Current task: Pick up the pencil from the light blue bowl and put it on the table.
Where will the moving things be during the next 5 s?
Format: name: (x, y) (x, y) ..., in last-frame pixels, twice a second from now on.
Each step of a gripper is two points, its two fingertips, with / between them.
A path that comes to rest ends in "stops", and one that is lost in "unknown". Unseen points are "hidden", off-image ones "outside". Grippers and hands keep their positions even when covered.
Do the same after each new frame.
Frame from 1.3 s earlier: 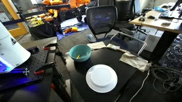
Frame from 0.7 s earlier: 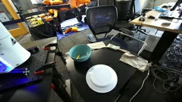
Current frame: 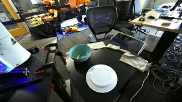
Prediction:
gripper: (64, 5)/(59, 7) (66, 15)/(58, 17) (66, 16)/(57, 18) (70, 22)/(60, 23) (77, 31)/(66, 32) (85, 38)/(73, 39) (86, 44)/(75, 43) (85, 49)/(75, 48) (85, 53)/(74, 51) (83, 56)/(73, 54) (81, 57)/(76, 56)

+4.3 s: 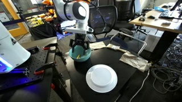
yellow pencil: (78, 57) (78, 57) (77, 56) (78, 52) (79, 42) (83, 36) (93, 37) (100, 42) (106, 46) (109, 51) (109, 56)
gripper: (84, 54)/(74, 52) (82, 57)/(75, 55) (79, 57)/(78, 56) (80, 52)/(79, 52) (82, 43)/(81, 43) (86, 37)/(85, 36) (96, 38)/(95, 37) (103, 43)/(102, 42) (108, 47)/(108, 46) (111, 52)/(111, 51) (113, 53)/(110, 50)

